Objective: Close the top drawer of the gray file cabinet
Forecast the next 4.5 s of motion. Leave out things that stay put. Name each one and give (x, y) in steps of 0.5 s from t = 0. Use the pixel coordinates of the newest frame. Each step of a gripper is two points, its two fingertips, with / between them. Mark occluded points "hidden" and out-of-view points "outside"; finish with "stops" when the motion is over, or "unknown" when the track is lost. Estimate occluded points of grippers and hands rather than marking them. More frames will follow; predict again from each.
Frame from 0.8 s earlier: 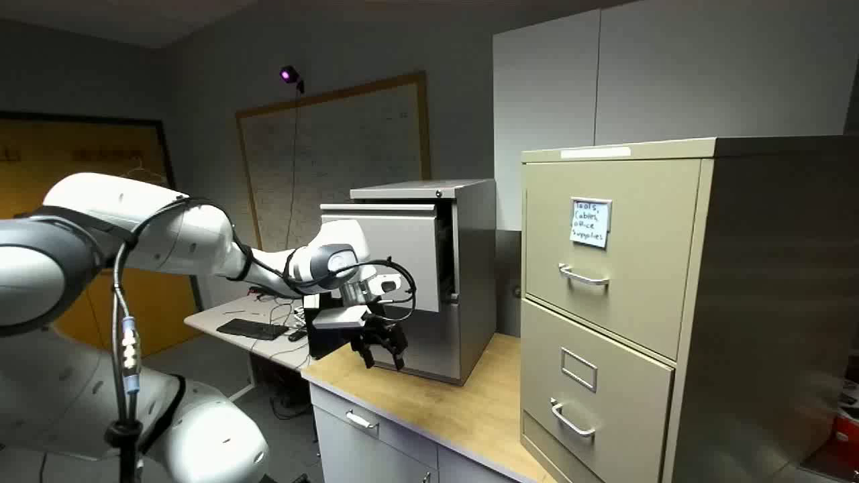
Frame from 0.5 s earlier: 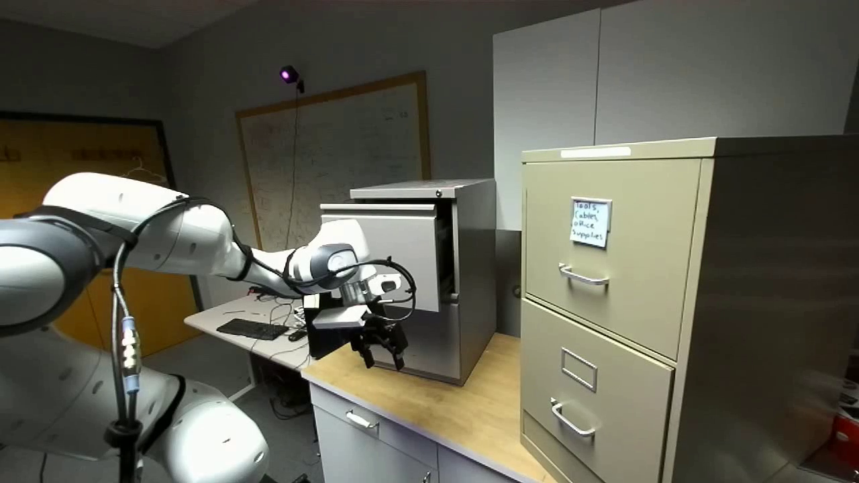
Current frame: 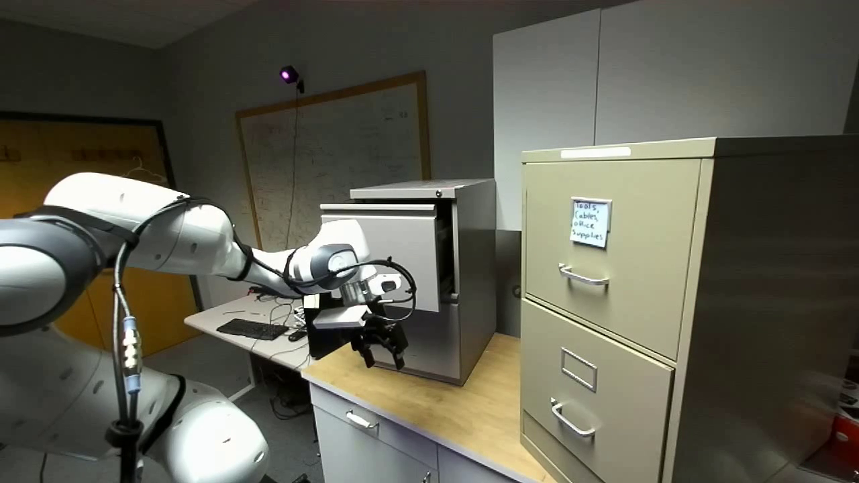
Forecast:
gray file cabinet drawer: (385, 256) (385, 256) (385, 256) (385, 256) (385, 256) (385, 256) (388, 255) (393, 254) (399, 251) (405, 249)
gripper: (401, 366)/(373, 365) (403, 338)/(380, 335) (398, 289)/(381, 288) (384, 245)/(380, 245) (368, 221)/(368, 221) (358, 217)/(358, 217) (360, 215)/(360, 215) (364, 210)/(364, 210) (376, 208)/(375, 208) (391, 208)/(391, 208)

